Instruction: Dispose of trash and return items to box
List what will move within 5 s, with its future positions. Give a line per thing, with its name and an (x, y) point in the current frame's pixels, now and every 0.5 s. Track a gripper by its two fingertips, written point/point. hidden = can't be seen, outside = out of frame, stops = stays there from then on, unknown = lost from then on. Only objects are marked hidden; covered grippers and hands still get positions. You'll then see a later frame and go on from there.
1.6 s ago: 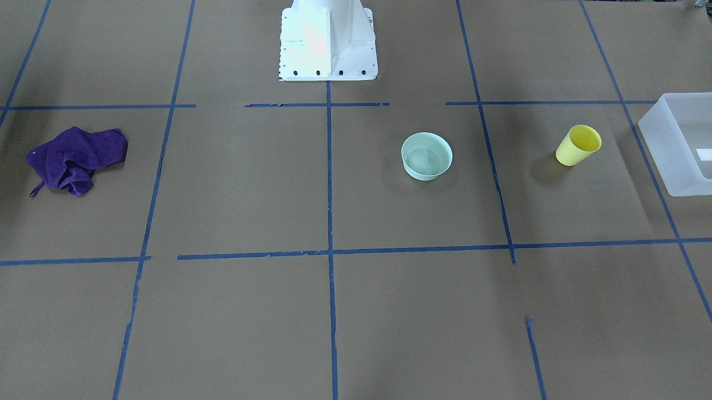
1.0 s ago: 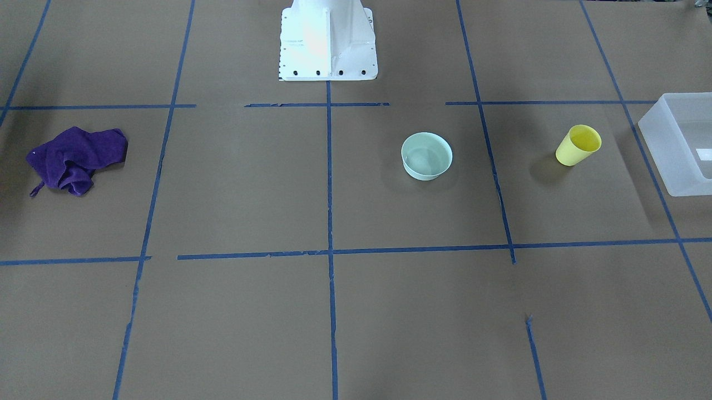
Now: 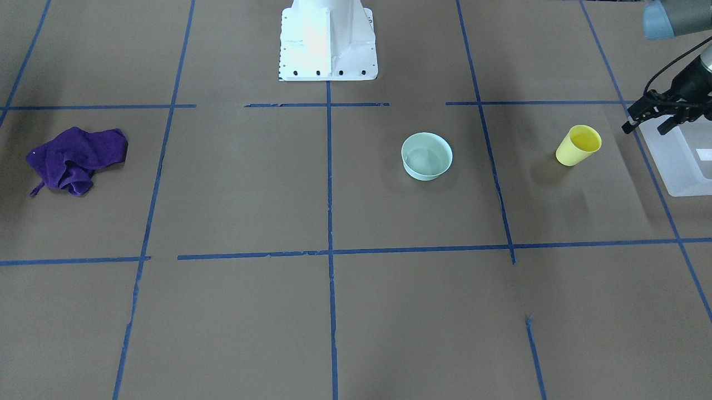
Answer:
yellow cup: (578, 146) (578, 146) (578, 146) (578, 146) (577, 146) (582, 138) (590, 133) (609, 137) hidden hidden hidden
robot's left gripper: (658, 133)/(625, 131) (628, 137)/(597, 137) (616, 140)/(585, 140) (608, 142)/(580, 142) (594, 148)/(583, 148) (594, 138)/(593, 138) (597, 132)/(596, 132) (623, 139)/(622, 139) (671, 147)/(669, 147) outside outside
robot's right gripper: outside outside outside outside outside outside outside outside (37, 152)/outside (70, 152)/(30, 161) (82, 153)/(43, 161)

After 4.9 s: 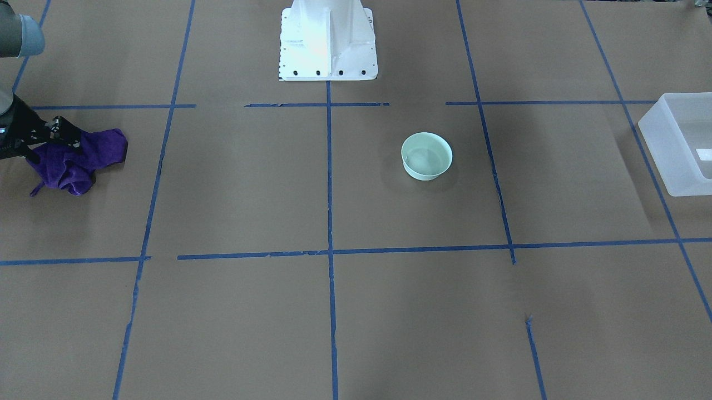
robot's left gripper: outside outside outside outside outside outside outside outside outside (683, 144)/(643, 138) (614, 143)/(578, 137)
robot's right gripper: (81, 153)/(42, 161) (79, 155)/(49, 161) (66, 155)/(63, 156) (45, 149)/(42, 149) outside outside outside outside outside outside outside

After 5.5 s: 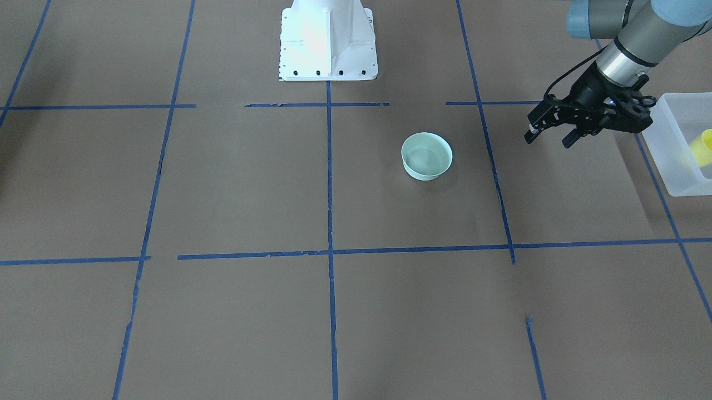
pale green bowl: (426, 156) (426, 156) (426, 156) (427, 156) (428, 156) (439, 157) (456, 158) (498, 163) (569, 174) (641, 184) hidden
robot's left gripper: (561, 146)/(527, 141) (517, 141)/(484, 138) (481, 147)/(447, 148) (468, 154)/(435, 157) (459, 156)/(438, 159) (448, 157)/(447, 157) (466, 152)/(465, 152) (511, 167)/(510, 167) (574, 186)/(573, 186) (658, 193)/(656, 193) outside

